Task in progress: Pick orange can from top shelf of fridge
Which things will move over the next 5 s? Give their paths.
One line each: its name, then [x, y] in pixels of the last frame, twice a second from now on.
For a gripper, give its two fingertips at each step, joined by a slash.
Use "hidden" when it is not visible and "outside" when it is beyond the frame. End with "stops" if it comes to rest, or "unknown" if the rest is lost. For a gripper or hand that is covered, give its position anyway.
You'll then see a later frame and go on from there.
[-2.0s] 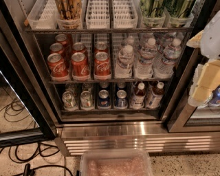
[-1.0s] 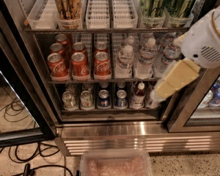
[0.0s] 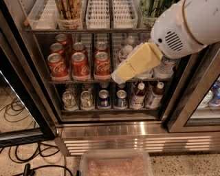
robot gripper: [117, 79]/[151, 37] [91, 74]/[131, 31] [42, 62]/[88, 18] [28, 47]/[77, 9] [38, 42]/[93, 9] [34, 38]/[91, 6] [35, 37]/[95, 7] [43, 37]/[99, 9] [49, 35]/[96, 11] [54, 32]/[99, 8] [59, 28]/[101, 6]

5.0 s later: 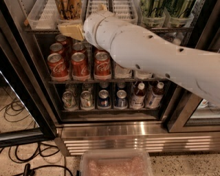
robot gripper: [59, 28]/[101, 6] [58, 25]/[99, 3] [54, 26]/[99, 2] [50, 26]/[100, 1] [51, 26]/[103, 1] [45, 20]/[97, 0] [44, 20]/[96, 0] [45, 16]/[92, 0] [45, 13]/[87, 0] [51, 7]/[78, 0] [53, 6]/[75, 0]

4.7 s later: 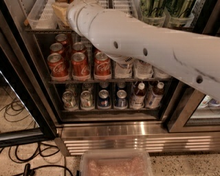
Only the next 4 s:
tall orange can: [68, 10] [68, 10] [68, 9] [67, 5] [63, 1] [62, 15] [68, 33] [76, 51] [82, 67]
robot gripper: [53, 6]/[75, 0] [53, 6]/[75, 0] [53, 5]/[75, 0] [52, 2]/[73, 0] [48, 0]/[69, 0] [48, 15]/[71, 4] [54, 33]/[75, 19] [62, 51]/[82, 38] [70, 69]/[89, 53]

